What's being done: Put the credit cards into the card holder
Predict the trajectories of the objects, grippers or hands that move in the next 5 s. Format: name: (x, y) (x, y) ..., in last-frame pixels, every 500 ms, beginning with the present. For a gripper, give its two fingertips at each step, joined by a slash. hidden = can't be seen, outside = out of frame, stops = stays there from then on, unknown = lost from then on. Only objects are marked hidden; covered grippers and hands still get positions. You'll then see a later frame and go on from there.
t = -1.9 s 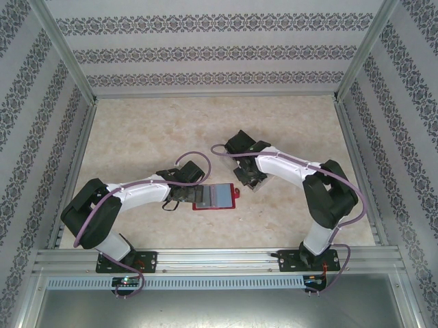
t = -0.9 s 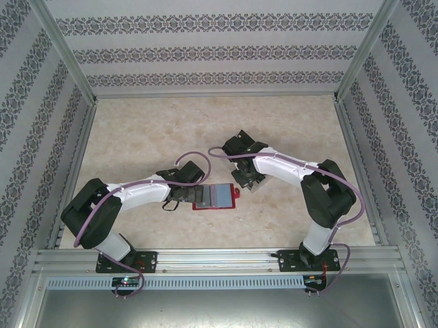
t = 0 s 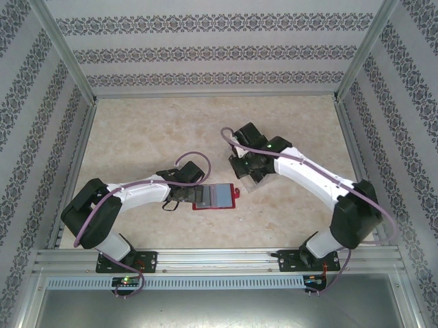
black credit card: (236, 167) (220, 184) (215, 191) (216, 193) (215, 194) (214, 195) (213, 195) (213, 195) (215, 195) stops
robot's right gripper: (238, 168)/(239, 168) (223, 191)/(223, 191) (219, 193)/(220, 193) (220, 195)/(220, 195) (220, 191)/(220, 191) (218, 197)/(218, 197) (216, 197)/(216, 197) (217, 196)/(218, 196) (219, 196)/(220, 196) (220, 195)/(220, 195) (220, 192)/(220, 192)

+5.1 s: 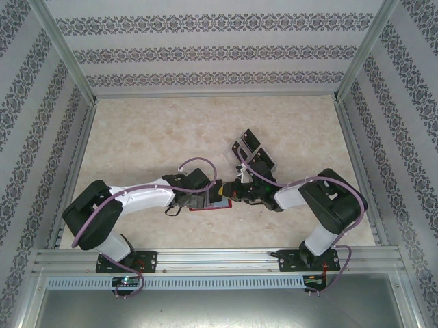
robot's right gripper: (220, 192)/(220, 192) (218, 193)/(219, 193) (218, 194)/(218, 194) (218, 196)/(218, 196) (216, 197)/(216, 197) (211, 197)/(211, 198) (210, 195)/(214, 198) (211, 194)/(220, 198) (216, 189)/(220, 189) (222, 195)/(222, 195) (220, 196)/(221, 196)

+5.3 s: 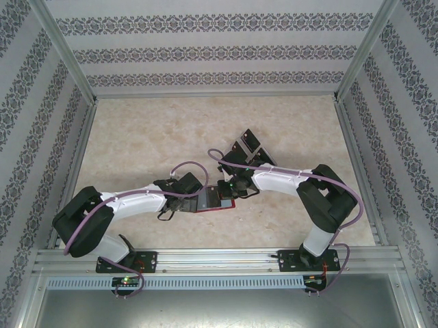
black credit card: (213, 197) (211, 197) (208, 197) (205, 198) (203, 198) (203, 198) (203, 198) (202, 198) (201, 199) stops
robot's right gripper: (222, 196)/(222, 196) (221, 196)/(221, 196) (217, 198)/(217, 198) (213, 198)/(213, 198) (209, 197)/(209, 197) (211, 193)/(212, 193) (213, 195)/(213, 195) (210, 198)/(210, 198) (210, 198)/(210, 198) (205, 200)/(206, 200) (205, 187)/(214, 187)

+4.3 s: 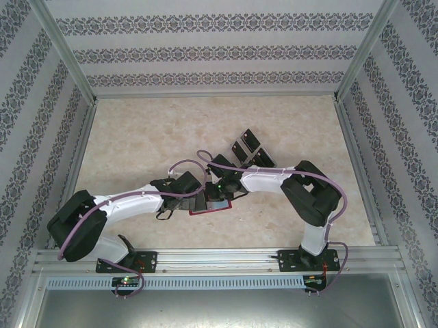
robot's left gripper: (165, 197)/(189, 200) (164, 198)/(189, 200) (165, 198)/(189, 200) (166, 197)/(190, 200) (166, 197)/(190, 200) (166, 197)/(190, 200) (166, 197)/(190, 200) (166, 197)/(190, 200) (165, 193)/(190, 195) (177, 203)/(200, 209) (185, 203)/(208, 212)
robot's right gripper: (207, 199)/(207, 199) (203, 195)/(209, 195) (213, 196)/(223, 195) (214, 198)/(225, 197) (211, 190)/(222, 188) (212, 192)/(223, 189) (207, 193)/(218, 192) (202, 193)/(212, 192) stops

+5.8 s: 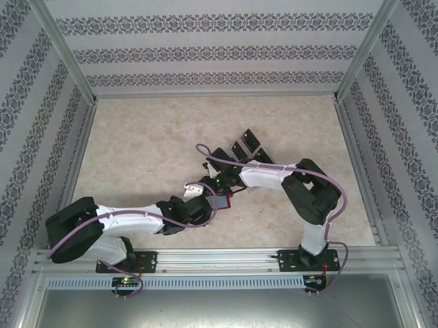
robot's left gripper: (182, 202)/(206, 210) (179, 198)/(203, 204) (177, 198)/(201, 204) (164, 197)/(190, 199) (150, 195)/(176, 193) (173, 193)/(196, 196) (167, 193)/(190, 197) (165, 194)/(189, 196) (163, 193)/(187, 193) (161, 190)/(185, 189) (161, 190)/(185, 189)
robot's right gripper: (199, 194)/(209, 194) (199, 193)/(209, 193) (204, 184)/(214, 184) (202, 191)/(212, 192) (201, 191)/(205, 191) (209, 201)/(211, 201) (212, 204)/(213, 204) (213, 202)/(215, 202) (220, 165)/(229, 165) (243, 159)/(254, 157) (236, 160)/(246, 157)

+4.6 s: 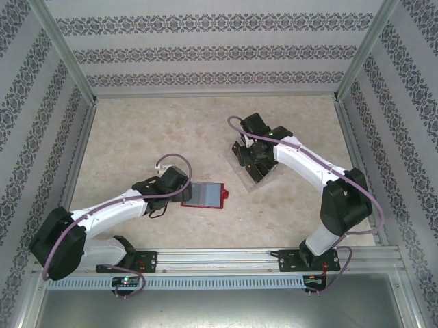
black credit card: (240, 151) hidden hidden (237, 147) (237, 147) (237, 147) (235, 141) (228, 146) (219, 182) (211, 190) (207, 191)
robot's right gripper: (243, 160)/(254, 157) (235, 158)/(244, 156) (234, 146)/(243, 145) (234, 140)/(242, 137) (235, 141)/(240, 139) (238, 142)/(240, 141) (239, 139)/(239, 139) (236, 122)/(236, 122) (224, 182)/(224, 182) (214, 190)/(214, 190) (210, 190)/(210, 190)

